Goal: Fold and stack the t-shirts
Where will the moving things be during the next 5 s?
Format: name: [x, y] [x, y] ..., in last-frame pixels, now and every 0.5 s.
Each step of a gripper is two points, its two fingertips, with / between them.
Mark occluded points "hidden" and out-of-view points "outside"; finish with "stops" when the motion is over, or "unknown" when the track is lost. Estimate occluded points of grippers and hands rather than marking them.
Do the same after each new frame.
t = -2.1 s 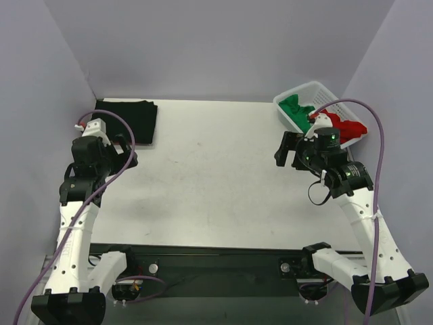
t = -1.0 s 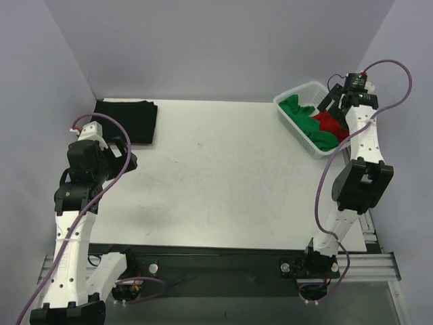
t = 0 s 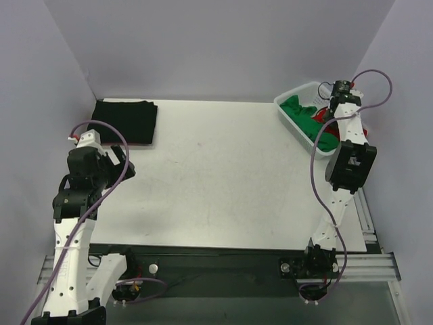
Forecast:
red t-shirt: [340, 126] [341, 124] [341, 124] [340, 127] [340, 127] [342, 125] [346, 116] [316, 99] [247, 132] [215, 171] [212, 172]
robot's left gripper: [110, 174]/[132, 165] [108, 177]/[131, 168] [109, 180]/[132, 171] [110, 184]/[133, 175] [113, 184]/[135, 175] [113, 181]/[135, 171] [114, 185]/[136, 176] [114, 180]/[136, 171] [113, 177]/[135, 168] [139, 186]/[156, 180] [163, 195]/[176, 192]
robot's right gripper: [330, 125]/[332, 127] [344, 96]/[347, 98] [335, 109]/[344, 114] [341, 113]/[355, 124] [337, 130]/[349, 139] [341, 131]/[343, 132] [358, 91]/[360, 93] [333, 65]/[335, 67] [260, 72]/[263, 72] [258, 182]/[274, 187] [256, 191]/[269, 197]

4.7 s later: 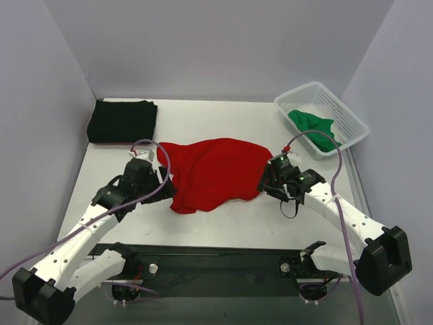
red t-shirt: [212, 172] [212, 172] [212, 172] [214, 171] [214, 171] [220, 178] stops
robot's left gripper: [159, 194]/[176, 190] [166, 196]/[178, 193] [170, 197]/[182, 193] [179, 194]/[184, 193] [163, 174]/[163, 174] [147, 192]/[158, 187] [161, 200]/[169, 198] [165, 198]/[173, 196] [166, 201]/[173, 199] stops
robot's right gripper: [259, 188]/[273, 194] [260, 185]/[270, 191] [259, 185]/[266, 189] [260, 183]/[263, 184] [276, 165]/[277, 167] [273, 185]/[280, 189] [270, 186]/[277, 190] stops

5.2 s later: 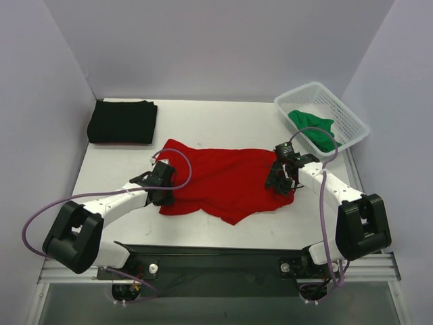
red t-shirt: [222, 180] [221, 180] [217, 179] [227, 178] [230, 178] [224, 192] stops
robot's left gripper: [170, 201]/[170, 201] [164, 187]/[164, 187] [132, 181]/[132, 181] [111, 159]/[111, 159] [122, 158]/[122, 158] [137, 168]/[137, 168] [137, 174]/[137, 174] [137, 175]/[137, 175] [137, 176]/[137, 176] [135, 175]/[135, 175] [136, 182]/[136, 182]
robot's right gripper: [267, 188]/[274, 191] [271, 188]/[275, 190] [282, 175]/[283, 176] [308, 153]/[310, 154] [301, 135]/[307, 137] [270, 189]/[283, 193] [260, 212]/[269, 216] [256, 215]/[262, 217] [258, 217]/[259, 217] [266, 192]/[268, 193] [274, 220]/[279, 222]

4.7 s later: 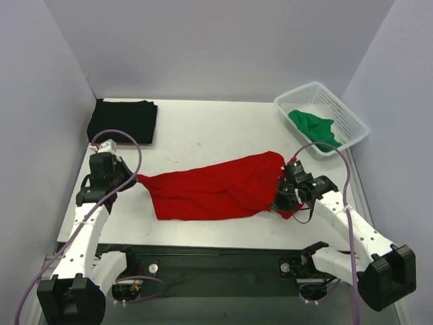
red t-shirt: [224, 191] [224, 193] [224, 194] [224, 194] [222, 190] [223, 165] [227, 140] [221, 147] [219, 102] [213, 125] [215, 130]
robot's left gripper: [136, 176]/[136, 176] [136, 183]/[136, 183] [136, 183]/[136, 183] [136, 183]/[136, 183] [136, 181]/[136, 181] [120, 113]/[120, 113] [78, 76]/[78, 76] [131, 89]/[131, 89] [89, 74]/[89, 74] [102, 77]/[102, 77] [102, 77]/[102, 77]
robot's right gripper: [271, 207]/[272, 207] [270, 220]/[283, 224] [268, 224]/[278, 227] [266, 220]/[270, 221] [268, 203]/[270, 204] [303, 123]/[306, 124] [375, 89]/[378, 90] [315, 74]/[318, 75] [361, 73]/[363, 74] [332, 77]/[334, 78] [331, 77]/[334, 78]

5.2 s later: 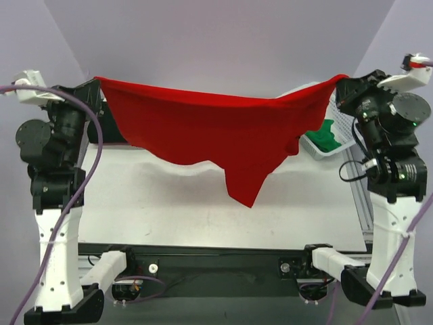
red t-shirt: [216, 129] [218, 138] [223, 169] [228, 187] [228, 188] [228, 187] [227, 181] [224, 170] stops
robot's left gripper: [95, 78]/[95, 78] [44, 87]/[44, 87] [118, 110]/[119, 110] [143, 140]/[159, 133] [153, 175]/[169, 167] [159, 190]/[173, 181] [160, 175]/[175, 167] [160, 162]/[175, 155] [148, 157]/[167, 150] [125, 205]/[143, 196] [132, 220]/[146, 211]
robot's right gripper: [341, 77]/[344, 78] [385, 63]/[388, 63] [296, 64]/[298, 65] [257, 125]/[277, 131] [254, 156]/[275, 163] [257, 177]/[277, 184] [255, 175]/[273, 183] [251, 161]/[269, 169] [246, 155]/[263, 163] [243, 154]/[261, 162] [248, 171]/[266, 178]

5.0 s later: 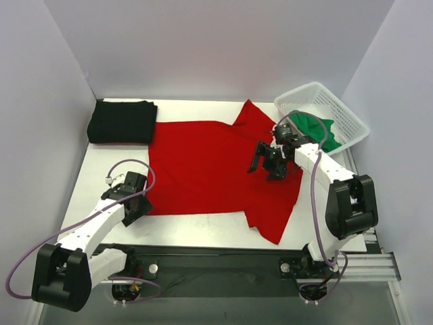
red t-shirt: [223, 169] [223, 169] [223, 169] [223, 168] [223, 168] [223, 169] [224, 171] [224, 172] [220, 174] [216, 180] [215, 181]
robot's left gripper: [133, 220]/[146, 211] [136, 219]/[148, 210] [144, 210]/[145, 210] [139, 203]/[139, 203] [137, 200]/[137, 200] [138, 201]/[138, 201] [138, 200]/[138, 200] [134, 196]/[134, 196] [131, 199]/[131, 199] [127, 210]/[127, 210] [135, 200]/[135, 200]
robot's right gripper: [249, 172]/[266, 179] [250, 180]/[268, 185] [254, 189]/[273, 193] [243, 210]/[259, 210] [267, 233]/[282, 236] [267, 240]/[279, 243] [271, 243]/[273, 244] [282, 244]/[284, 244] [281, 229]/[283, 229] [288, 236]/[291, 236] [284, 210]/[286, 211]

